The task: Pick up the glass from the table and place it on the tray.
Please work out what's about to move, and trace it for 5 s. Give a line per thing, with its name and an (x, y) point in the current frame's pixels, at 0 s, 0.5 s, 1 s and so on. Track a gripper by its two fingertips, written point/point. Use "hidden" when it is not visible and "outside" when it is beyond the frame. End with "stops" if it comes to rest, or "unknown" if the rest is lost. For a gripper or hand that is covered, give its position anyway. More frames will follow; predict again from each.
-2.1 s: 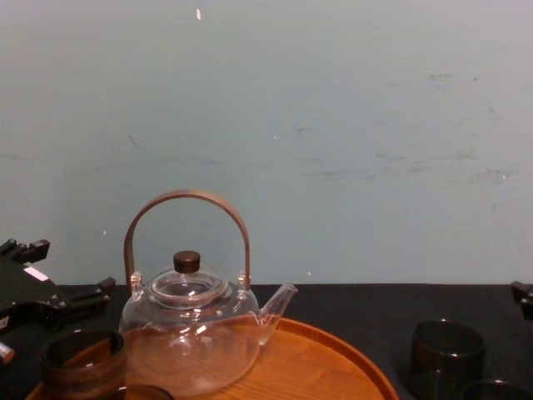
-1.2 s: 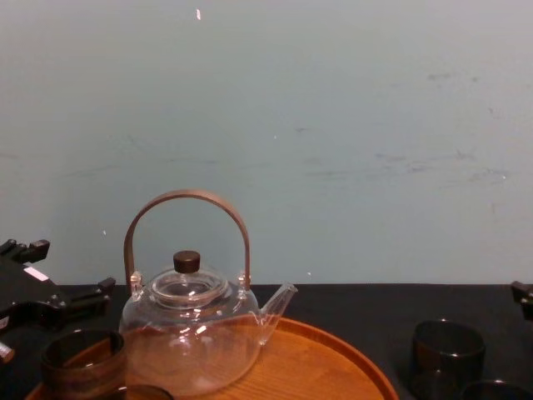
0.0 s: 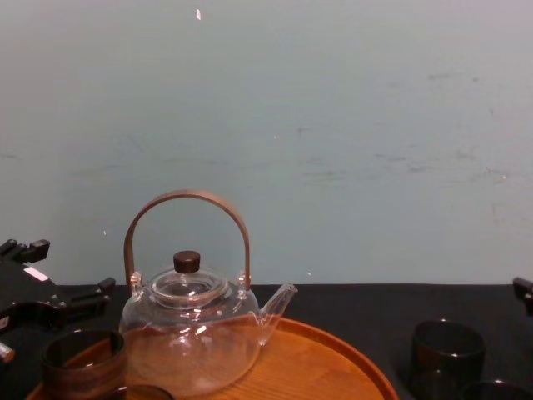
right gripper: (516, 286)/(531, 267) outside outside outside outside outside outside (510, 398)/(521, 387) (508, 398)/(520, 386) (505, 398)/(519, 385) (502, 398)/(518, 384)

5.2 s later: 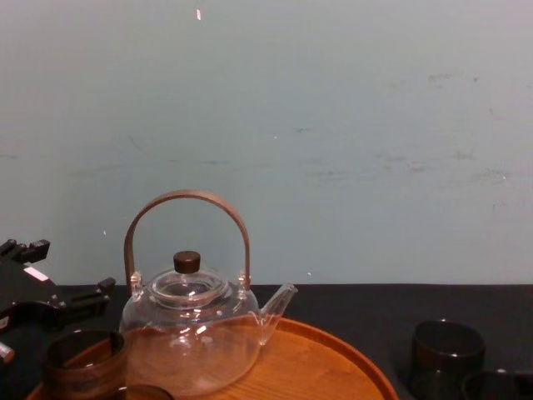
dark tinted glass: (499, 392) (438, 378) (376, 364) (324, 363) (284, 380) (281, 392) (284, 397) stops
right gripper: (501, 398)/(518, 384) (436, 386)/(455, 356) (371, 372)/(392, 328) (317, 373)/(338, 323) (278, 396)/(296, 352) (276, 398)/(293, 380) (281, 398)/(297, 395) (282, 398)/(299, 397) (282, 398)/(302, 396) (282, 398)/(304, 395) (333, 398)/(359, 389)

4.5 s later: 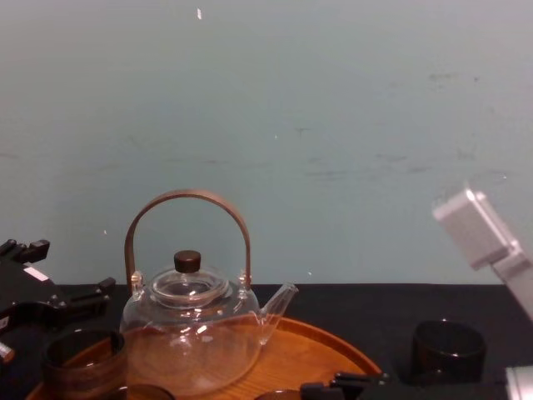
right gripper: (282, 398)/(304, 395) (333, 398)/(359, 389) (390, 395)/(419, 366) (446, 368)/(482, 326) (478, 337)/(524, 311) (470, 361)/(518, 334) (448, 367)/(496, 341) (435, 364)/(483, 339) (425, 361)/(473, 335) (418, 359)/(465, 334) (419, 357)/(464, 334)

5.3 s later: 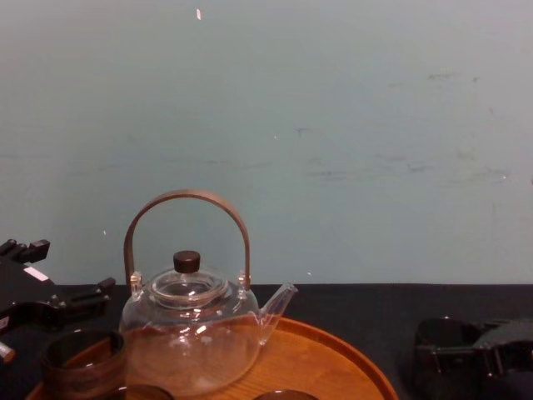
dark tinted glass: (450, 359) (446, 345) (428, 293) (387, 278) (345, 299) (330, 332) (327, 355) (328, 366) stops
right gripper: (419, 357)/(464, 333) (416, 341)/(461, 319) (400, 289)/(444, 263) (363, 275)/(401, 246) (319, 300)/(357, 265) (304, 335)/(341, 300) (301, 358)/(336, 322) (300, 371)/(337, 333) (300, 377)/(340, 337) (300, 380)/(343, 337) (306, 378)/(347, 335)

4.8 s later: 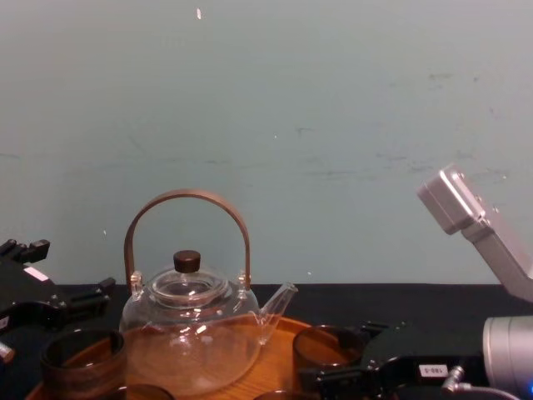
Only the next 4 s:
right gripper: (300, 380)/(343, 337) (315, 375)/(352, 333) (360, 363)/(397, 322) (403, 343)/(443, 304) (439, 288)/(492, 260) (454, 299)/(509, 274) (461, 310)/(517, 288) stops

